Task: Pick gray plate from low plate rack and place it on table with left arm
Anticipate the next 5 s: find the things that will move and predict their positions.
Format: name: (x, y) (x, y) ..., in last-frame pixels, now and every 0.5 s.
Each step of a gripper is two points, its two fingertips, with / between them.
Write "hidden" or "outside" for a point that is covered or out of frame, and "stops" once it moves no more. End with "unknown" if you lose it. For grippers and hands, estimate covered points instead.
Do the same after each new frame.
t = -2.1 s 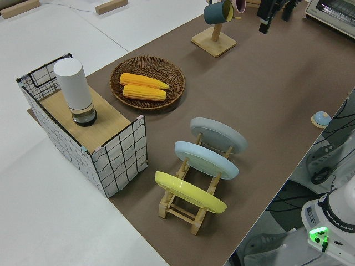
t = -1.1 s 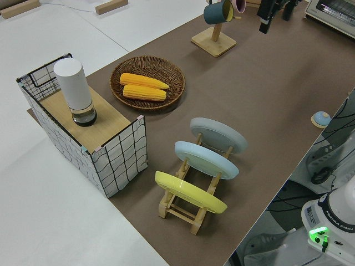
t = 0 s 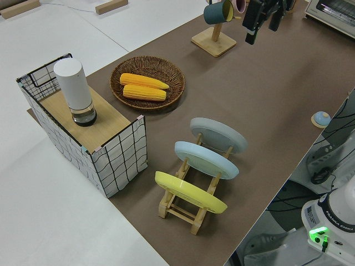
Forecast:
gray plate: (219, 136) (219, 136) (219, 136) (219, 136) (219, 136) (219, 136) (219, 136) (219, 136) (220, 134) (225, 125) (231, 112)
black robot gripper: (250, 43)/(273, 30) (236, 60)/(259, 47) (222, 78)/(246, 64) (212, 94)/(235, 79) (207, 107)/(230, 93) (203, 121)/(225, 107) (202, 128)/(222, 115) (204, 130)/(219, 120) (207, 128)/(213, 122) (211, 116)/(215, 112) (216, 102)/(220, 98)

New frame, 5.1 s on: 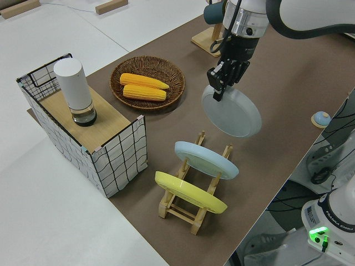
gray plate: (231, 110) (248, 96) (265, 81) (277, 72) (275, 80) (271, 88) (265, 95) (259, 101) (254, 107) (252, 111) (250, 114)
black robot gripper: (217, 100)/(221, 96) (232, 87)/(236, 83) (248, 75)/(251, 70) (259, 70)/(262, 65) (259, 79)/(262, 75) (255, 87)/(258, 83) (249, 94)/(253, 90) (243, 100)/(246, 96) (237, 105)/(241, 101) (231, 98)/(241, 90) (224, 91)/(240, 79)

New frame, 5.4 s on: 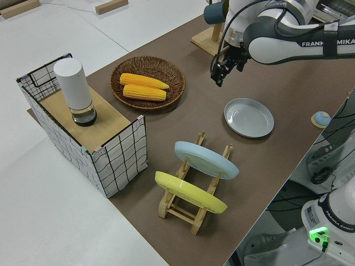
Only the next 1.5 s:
black robot gripper: (219, 86)/(240, 71) (223, 76)/(244, 62) (227, 65)/(249, 54) (229, 58)/(252, 48)

